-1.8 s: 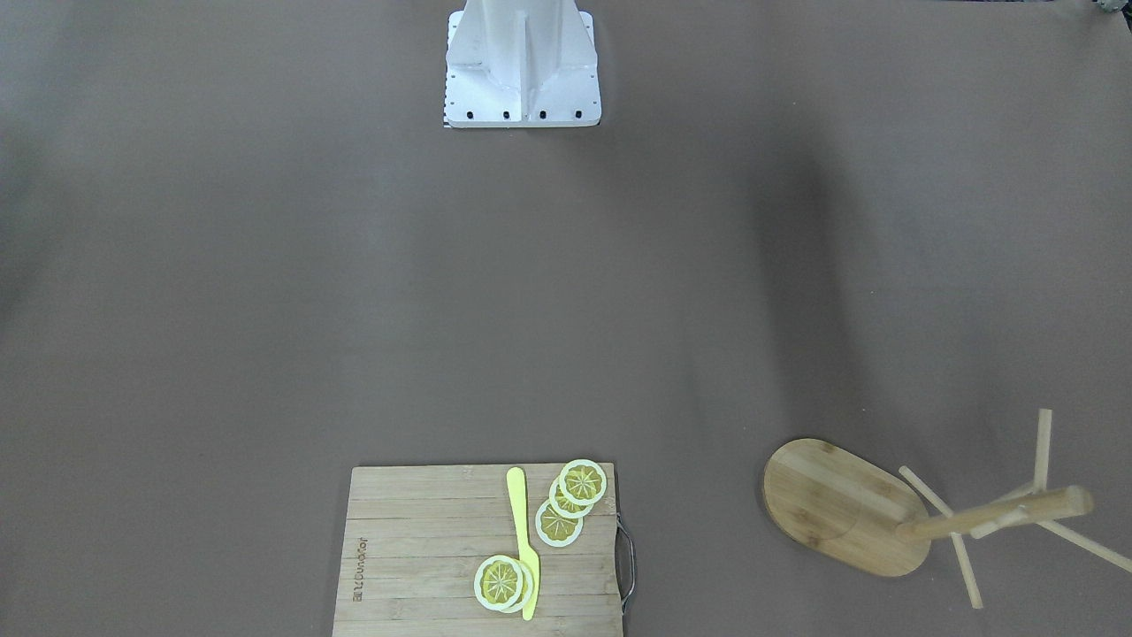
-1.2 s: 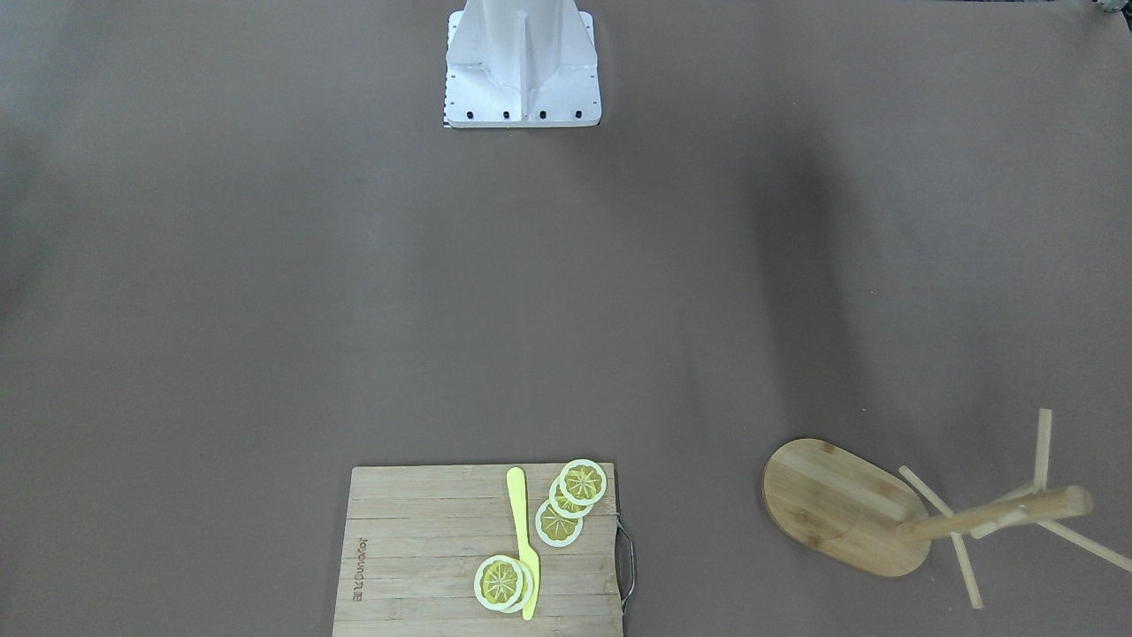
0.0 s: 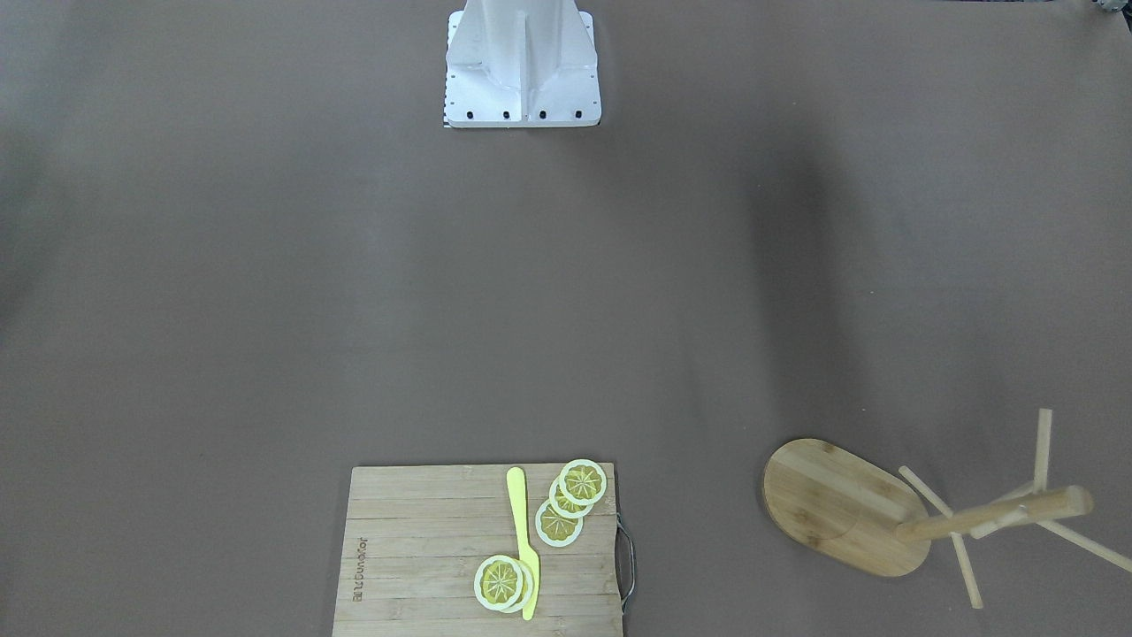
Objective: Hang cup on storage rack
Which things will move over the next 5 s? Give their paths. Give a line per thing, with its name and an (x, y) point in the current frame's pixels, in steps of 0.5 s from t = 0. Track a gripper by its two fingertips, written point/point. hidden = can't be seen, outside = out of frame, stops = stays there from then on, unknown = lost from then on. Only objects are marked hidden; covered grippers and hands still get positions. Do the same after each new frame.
blue mug: hidden hidden hidden hidden (440, 287) (484, 263) (526, 241) (532, 246) (532, 250) stops
robot's right gripper: outside outside outside (239, 344)/(236, 343) (429, 268)/(427, 267) (487, 241)/(486, 239) (515, 219)/(514, 217) (526, 223)/(526, 220) (526, 236)/(525, 234) (523, 239)/(519, 216) (427, 246)/(409, 195)

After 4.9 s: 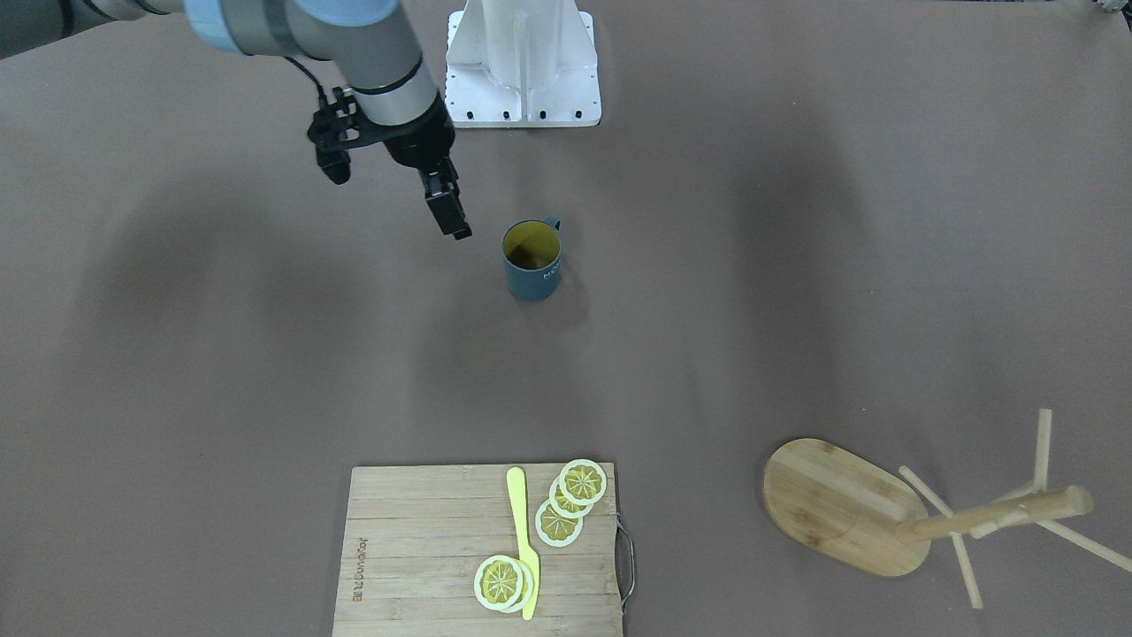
blue mug: (532, 258) (532, 258) (532, 258) (532, 258) (532, 258) (532, 258) (532, 258) (532, 258) (538, 261) (546, 264) (571, 278)
robot's left gripper: outside (1093, 247)/(1035, 232) (892, 235)/(829, 200) (760, 221)/(707, 187) (648, 217)/(602, 186) (586, 205)/(540, 179) (573, 217)/(530, 194) (569, 226)/(528, 206) (561, 229)/(534, 215) (555, 231)/(544, 225) (588, 235)/(575, 228)
robot's right gripper: (463, 240)/(450, 189) (309, 273)/(269, 232) (181, 297)/(115, 276) (98, 315)/(21, 305) (23, 326)/outside outside stops

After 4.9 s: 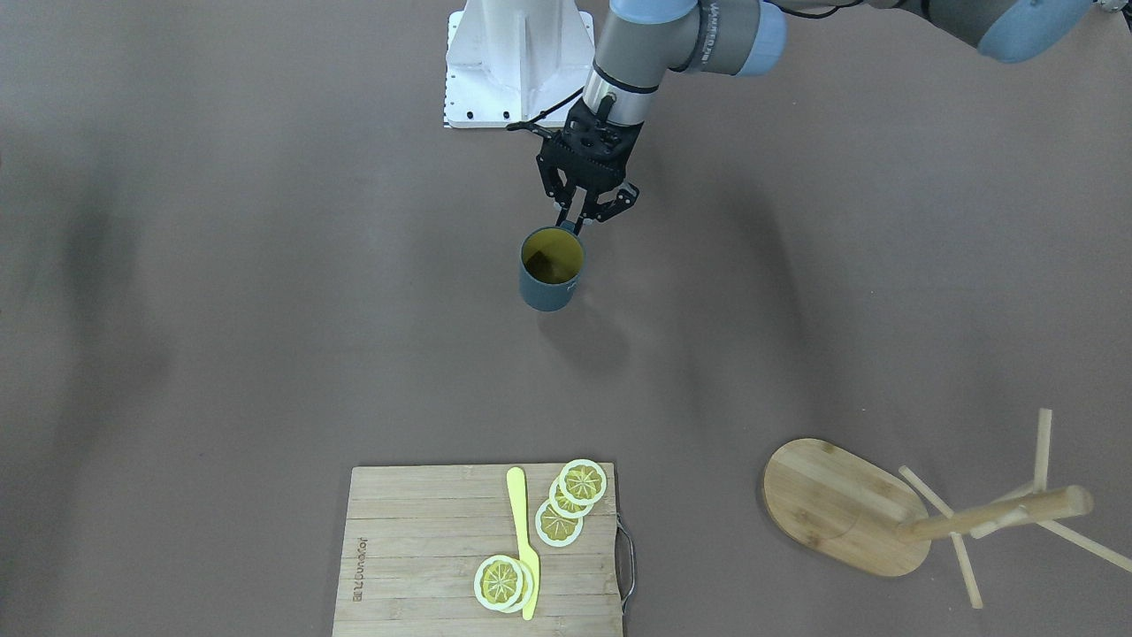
blue mug: (552, 267) (630, 313) (708, 359) (775, 407) (815, 460) (844, 486) (872, 507) (901, 522) (919, 535) (926, 539) (940, 533)
robot's left gripper: (573, 233)/(561, 227) (671, 254)/(657, 248) (729, 305)/(718, 304) (763, 351)/(760, 355) (791, 402)/(796, 409) (815, 431)/(824, 436) (844, 439)/(856, 443) (869, 452)/(883, 456) (893, 469)/(908, 474) (898, 478)/(914, 482) (919, 472)/(934, 477)

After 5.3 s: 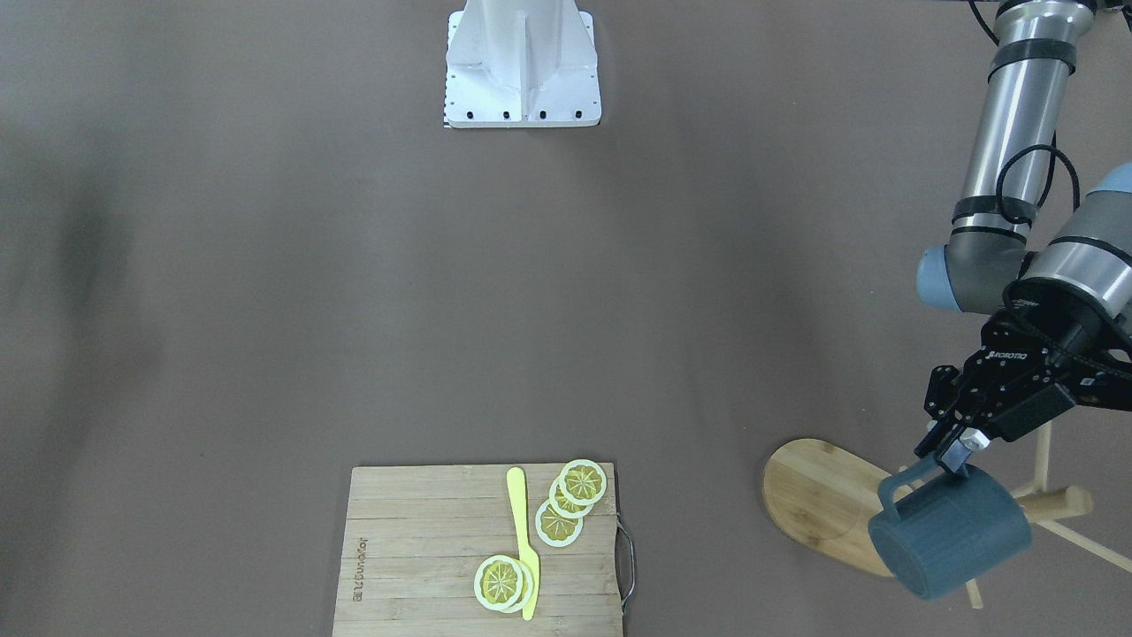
blue mug: (948, 529) (966, 518) (963, 514) (969, 524) (977, 537) (986, 550) (982, 543) stops
robot's left gripper: (924, 464)/(939, 468) (947, 454)/(964, 459) (946, 452)/(961, 458) (949, 452)/(965, 458) (960, 452)/(976, 458) (964, 446)/(992, 456) (967, 423)/(1045, 449) (1022, 391)/(1092, 402) (1109, 400)/outside outside outside

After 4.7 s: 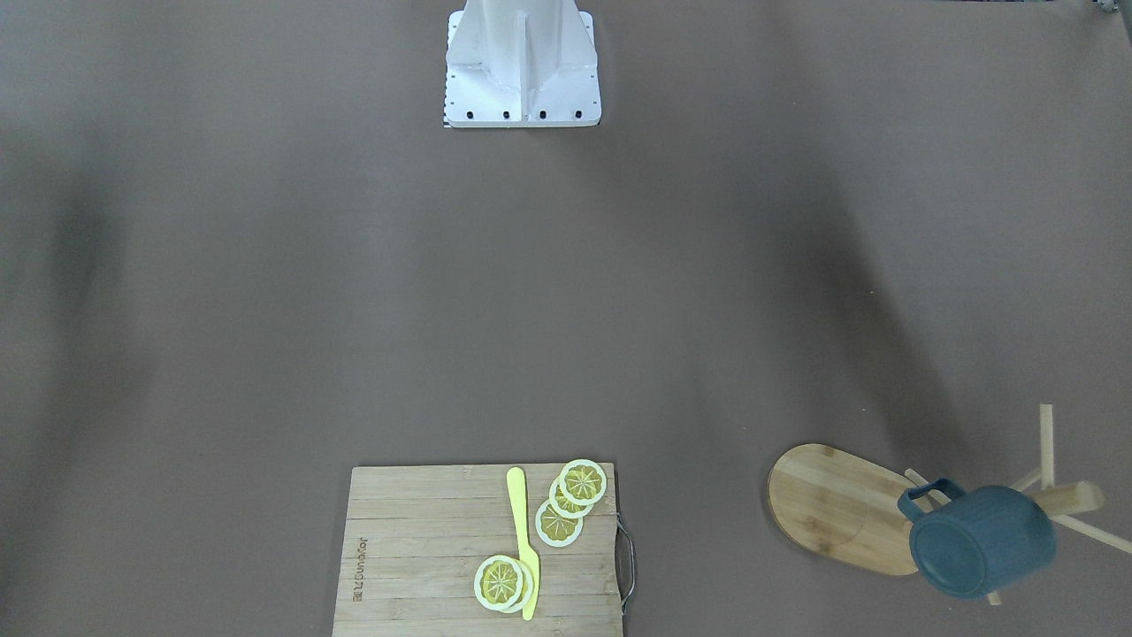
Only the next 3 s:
robot's left gripper: outside outside outside outside/(1130, 293) outside/(1127, 281) outside/(1113, 275) outside/(1111, 268)

